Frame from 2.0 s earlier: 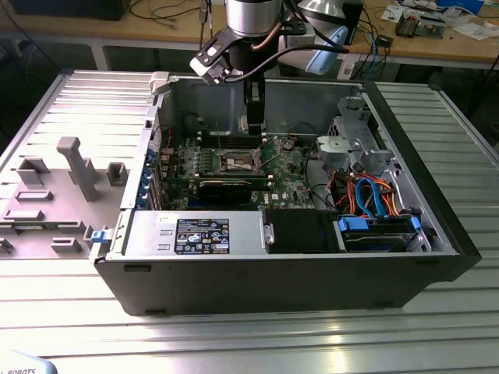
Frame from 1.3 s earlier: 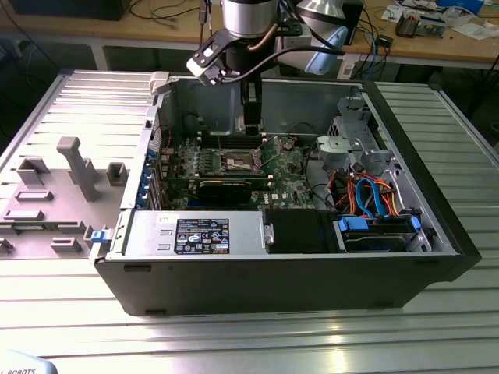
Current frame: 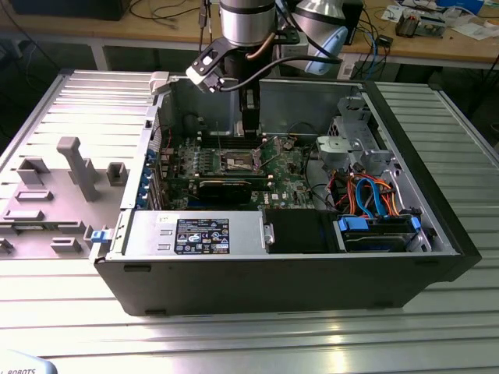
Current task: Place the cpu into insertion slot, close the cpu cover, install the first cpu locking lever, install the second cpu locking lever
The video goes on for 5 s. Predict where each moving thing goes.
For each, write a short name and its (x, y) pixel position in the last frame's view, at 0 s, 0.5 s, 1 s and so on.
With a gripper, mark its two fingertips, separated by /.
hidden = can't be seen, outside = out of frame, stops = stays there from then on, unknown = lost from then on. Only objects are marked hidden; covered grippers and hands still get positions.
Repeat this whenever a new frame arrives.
silver square CPU: (249, 133) (248, 135) (247, 138) (246, 140) (245, 145) (243, 151) (241, 157) stops
gripper: (250, 139)/(249, 124) (250, 140)/(249, 125) (248, 145)/(247, 129) (248, 147)/(247, 131) (246, 150)/(245, 135) (245, 156)/(244, 141) (242, 163)/(241, 148) (241, 164)/(240, 149) (241, 165)/(240, 151) stops

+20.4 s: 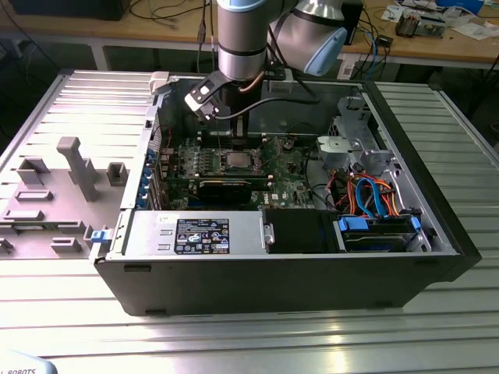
gripper: (238, 150)/(238, 150) (238, 149)/(238, 149) (238, 148)/(238, 148) (238, 147)/(238, 147) (238, 146)/(238, 146) (238, 146)/(238, 145) (238, 146)/(238, 145) (238, 144)/(238, 144) (238, 140)/(238, 140) (238, 137)/(238, 137) (241, 136)/(241, 135)

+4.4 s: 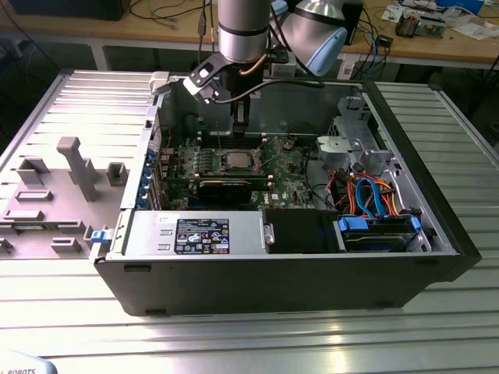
gripper: (238, 138)/(238, 138) (241, 136)/(241, 135) (243, 136)/(243, 135) (244, 136)/(244, 136) (246, 136)/(246, 136) (246, 136)/(246, 135) (246, 133)/(246, 132) (246, 132)/(246, 132) (247, 132)/(247, 132) stops

